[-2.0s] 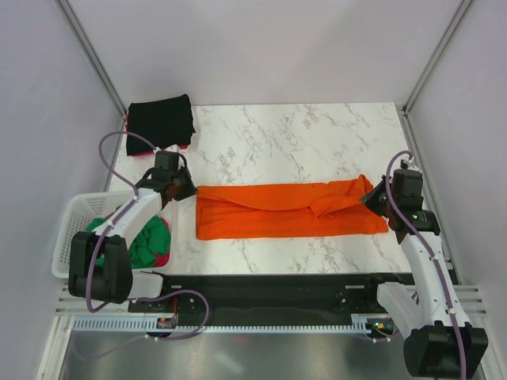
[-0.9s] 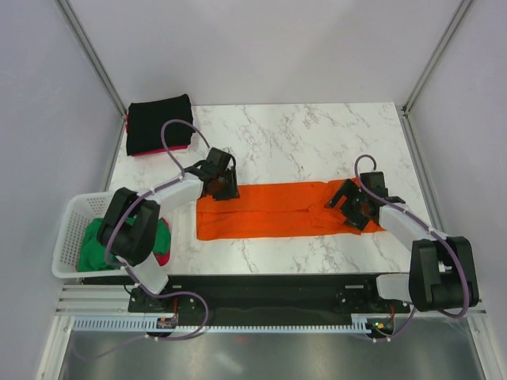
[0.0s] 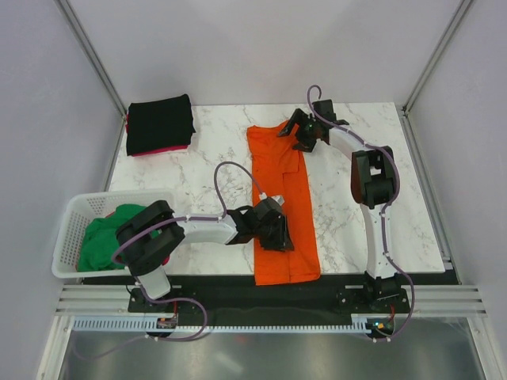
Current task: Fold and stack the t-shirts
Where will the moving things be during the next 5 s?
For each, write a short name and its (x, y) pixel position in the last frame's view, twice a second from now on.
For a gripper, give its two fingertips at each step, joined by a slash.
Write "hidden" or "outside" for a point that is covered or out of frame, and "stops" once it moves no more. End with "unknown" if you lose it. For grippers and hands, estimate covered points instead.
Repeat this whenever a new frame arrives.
orange t-shirt: (283, 202) (283, 202) (283, 202) (283, 202) (283, 202) (283, 202) (283, 201) (283, 194) (281, 176) (282, 173) (281, 171)
robot's left gripper: (285, 249)/(293, 248) (275, 232)/(284, 232) (248, 262)/(255, 261) (249, 266)/(256, 265) (250, 272)/(257, 271) (254, 276)/(260, 275) (259, 272)/(259, 272) (262, 258)/(262, 258) (258, 210)/(258, 210) (254, 188)/(254, 188) (252, 170)/(260, 167)
robot's right gripper: (280, 137)/(295, 148) (284, 129)/(299, 142) (315, 199)/(333, 208) (318, 260)/(327, 264) (317, 264)/(317, 264) (316, 264)/(316, 264) (318, 265)/(318, 265) (321, 255)/(321, 255) (321, 203)/(321, 203) (312, 182)/(312, 182) (297, 162)/(317, 166)

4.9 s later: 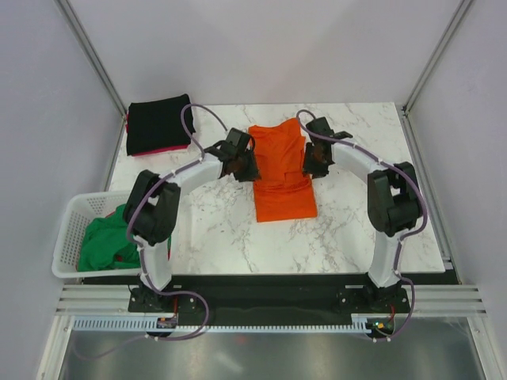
robot's left gripper: (255, 179)/(260, 177) (234, 166)/(243, 162) (234, 231)/(242, 229) (242, 225)/(249, 223) (243, 224)/(250, 222) (257, 205)/(264, 203) (268, 197)/(274, 195) (258, 153)/(265, 152) (248, 200)/(256, 200) (250, 218)/(260, 216) (254, 220)/(263, 218)
robot's right gripper: (305, 175)/(314, 177) (296, 160)/(318, 163) (280, 200)/(300, 200) (277, 185)/(297, 183) (292, 147)/(312, 149) (306, 207)/(325, 209) (298, 206)/(314, 207) (304, 213)/(323, 214) (306, 212)/(322, 215) (307, 208)/(313, 210) (308, 210)/(319, 213)

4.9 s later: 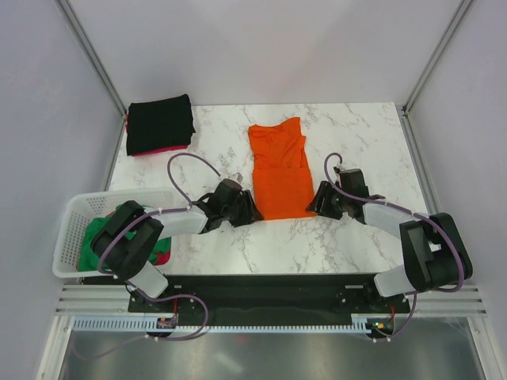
orange t-shirt: (281, 170) (281, 170) (285, 178) (280, 208) (280, 218) (281, 214) (275, 205) (267, 203) (267, 203) (272, 205) (279, 207)
robot's left gripper: (253, 220)/(263, 218) (257, 218)/(264, 216) (264, 222)/(264, 222) (269, 243)/(269, 243) (259, 241)/(259, 241) (245, 208)/(245, 208) (236, 193)/(236, 193) (231, 178)/(242, 173) (268, 221)/(277, 220) (264, 235)/(272, 234) (243, 207)/(262, 204)
robot's right gripper: (308, 210)/(319, 213) (310, 212)/(315, 213) (314, 220)/(314, 220) (327, 225)/(327, 225) (328, 216)/(328, 216) (314, 187)/(314, 187) (298, 168)/(298, 168) (290, 161)/(305, 165) (285, 207)/(295, 209) (298, 217)/(307, 219) (310, 206)/(324, 209)

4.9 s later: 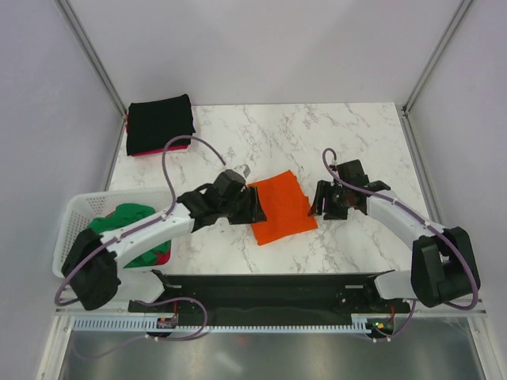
orange t-shirt: (279, 207) (279, 207) (279, 207) (279, 207) (224, 160) (190, 136) (172, 120) (165, 112) (165, 117) (163, 122) (163, 122)
robot's left gripper: (252, 219)/(265, 218) (228, 211)/(245, 203) (240, 203)/(252, 196) (250, 198)/(250, 198) (216, 139)/(216, 139) (178, 113)/(178, 113) (158, 91)/(158, 91) (157, 88)/(157, 88) (154, 95)/(154, 95) (123, 110)/(143, 103) (144, 100)/(168, 91)
robot's right gripper: (309, 214)/(323, 217) (314, 214)/(329, 216) (314, 222)/(329, 224) (313, 224)/(328, 225) (313, 222)/(327, 223) (312, 224)/(326, 225) (310, 227)/(325, 228) (310, 229)/(324, 230) (309, 231)/(323, 233) stops

